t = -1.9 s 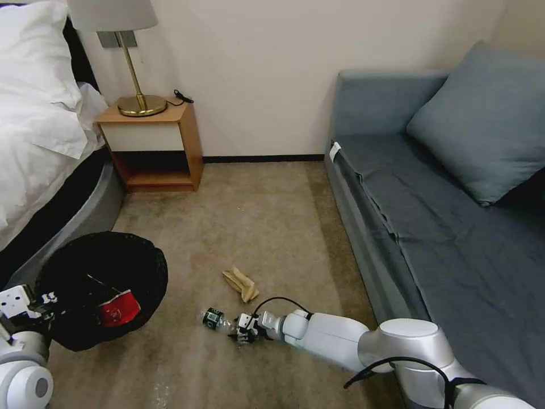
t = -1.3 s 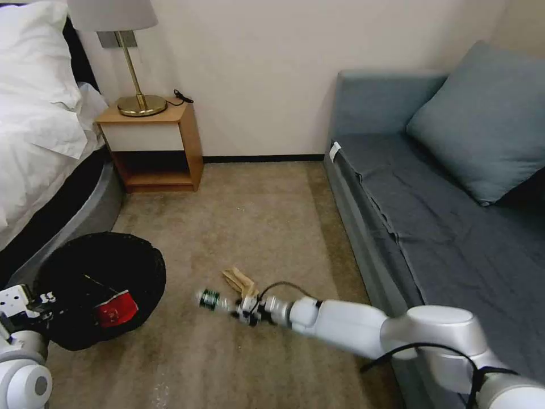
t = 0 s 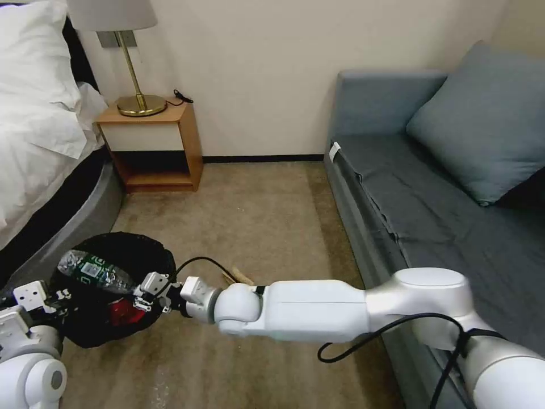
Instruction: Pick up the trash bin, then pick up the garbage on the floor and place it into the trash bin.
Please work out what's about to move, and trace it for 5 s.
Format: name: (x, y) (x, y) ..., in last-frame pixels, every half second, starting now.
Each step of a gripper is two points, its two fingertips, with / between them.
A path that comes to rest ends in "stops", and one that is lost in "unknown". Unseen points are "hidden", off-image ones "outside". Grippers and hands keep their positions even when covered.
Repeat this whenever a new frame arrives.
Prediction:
trash bin with black liner: (112, 290) (121, 288) (114, 290) (106, 292) (105, 294) (105, 296) (102, 295) (101, 296) (100, 297) (101, 296) (104, 296)
clear plastic bottle with green label: (98, 273) (106, 266) (99, 280) (91, 294) (89, 298) (87, 300) (83, 299) (82, 300) (81, 301) (82, 301) (86, 300)
crumpled brown paper: (241, 285) (241, 285) (241, 285) (241, 285) (241, 285) (241, 285) (240, 285) (237, 285) (237, 278) (235, 242) (196, 201)
red packet: (126, 311) (135, 310) (127, 311) (120, 311) (117, 313) (115, 316) (112, 315) (111, 316) (110, 317) (111, 316) (114, 315)
robot's left gripper: (60, 287)/(62, 286) (70, 284)/(72, 284) (70, 286)/(72, 285) (57, 288)/(59, 287) (53, 291)/(55, 290) (49, 292)/(51, 291) (43, 291)/(45, 291) (43, 293)/(45, 292) (40, 294)/(43, 294) (41, 293)/(43, 292) (47, 291)/(49, 290)
robot's right gripper: (131, 283)/(124, 294) (139, 272)/(128, 292) (146, 263)/(123, 302) (178, 184)/(150, 212) (255, 245)/(232, 261) (258, 277)/(238, 296) (252, 284)/(240, 298) (248, 289)/(245, 293) (245, 288)/(245, 288) (255, 247)/(255, 247) (232, 196)/(232, 196)

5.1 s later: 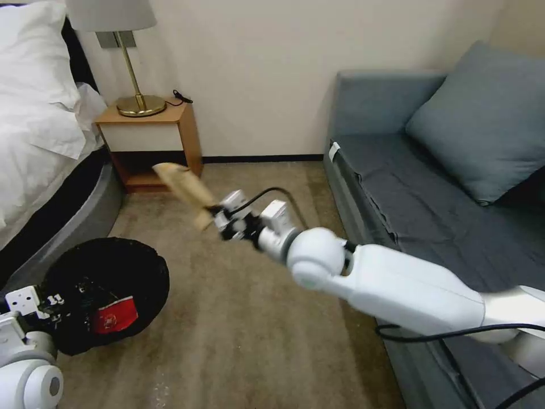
trash bin with black liner: (105, 296) (109, 291) (114, 290) (120, 290) (139, 294) (159, 306) (158, 316) stops
clear plastic bottle with green label: (87, 300) (94, 295) (98, 293) (105, 293) (130, 300) (157, 313) (156, 324) stops
crumpled brown paper: (188, 193) (115, 265) (130, 276) (145, 287) (169, 293) (187, 301) (184, 311) stops
red packet: (115, 315) (123, 312) (126, 311) (131, 311) (154, 314) (178, 316) hidden hidden hidden hidden hidden
robot's left gripper: (50, 291)/(52, 291) (55, 287)/(57, 286) (62, 285)/(64, 284) (68, 284)/(70, 284) (88, 287)/(90, 287) (120, 307)/(121, 307) (117, 321)/(119, 320) (95, 310)/(114, 298) (68, 247)/(115, 237) (96, 238)/(144, 233) (98, 244)/(147, 240)
robot's right gripper: (207, 208)/(207, 208) (140, 279)/(139, 279) (138, 291)/(138, 291) (148, 284)/(136, 298) (157, 214)/(122, 244) (187, 202)/(151, 232) (193, 207)/(159, 236) (197, 209)/(163, 237) (279, 147)/(241, 156) (405, 192)/(358, 197) (414, 224)/(366, 223)

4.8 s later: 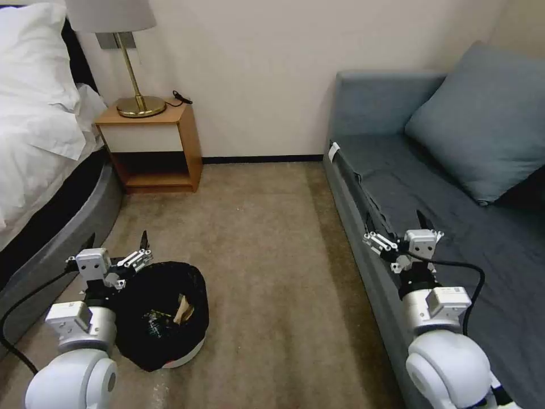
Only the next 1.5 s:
robot's left gripper: (95, 240)/(144, 235) (110, 249)/(157, 246) (116, 250)/(162, 248) (117, 250)/(162, 248)
robot's right gripper: (417, 213)/(368, 215) (406, 231)/(360, 228) (401, 234)/(355, 230) (399, 236)/(353, 233)

